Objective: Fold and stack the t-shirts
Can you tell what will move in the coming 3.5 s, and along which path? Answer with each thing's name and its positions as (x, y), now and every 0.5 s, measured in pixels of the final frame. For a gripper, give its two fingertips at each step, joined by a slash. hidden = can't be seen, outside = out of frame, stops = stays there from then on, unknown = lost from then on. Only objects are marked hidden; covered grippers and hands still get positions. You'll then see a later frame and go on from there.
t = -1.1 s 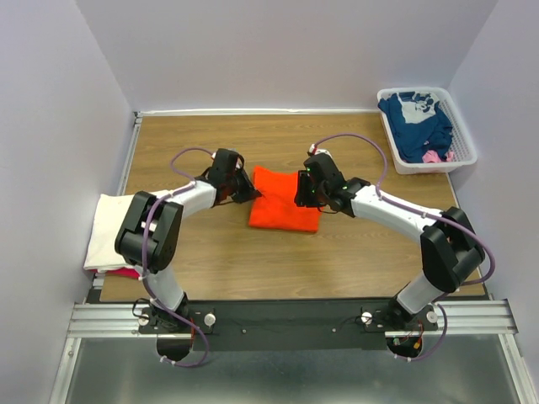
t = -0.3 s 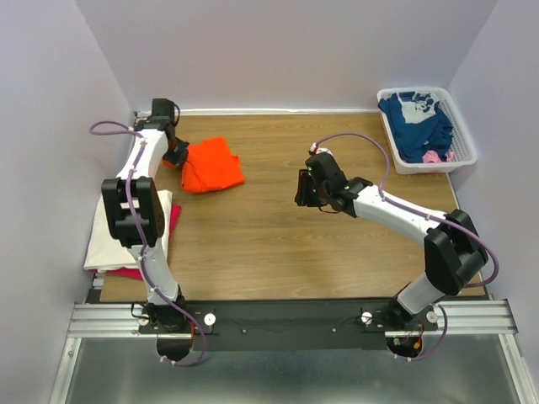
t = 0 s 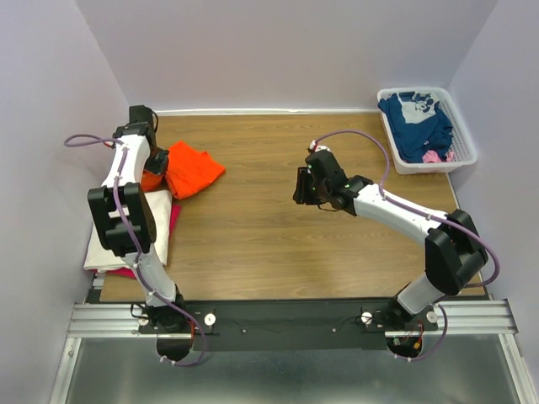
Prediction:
folded orange t-shirt: (184, 171) (157, 172) (141, 174) (135, 175) (134, 182) (140, 211) (138, 216) (131, 219)
robot's left gripper: (163, 173)/(163, 173) (136, 159)/(136, 159) (122, 156)/(122, 156) (112, 156)/(112, 156) (111, 166)/(111, 166) (124, 223)/(124, 223) (104, 225)/(119, 194) (165, 188)/(186, 166)
robot's right gripper: (294, 197)/(305, 197) (293, 197)/(304, 197) (292, 197)/(303, 197) (292, 197)/(303, 197) (292, 194)/(303, 194) (295, 207)/(305, 207) (297, 215)/(308, 215) (300, 212)/(311, 212)

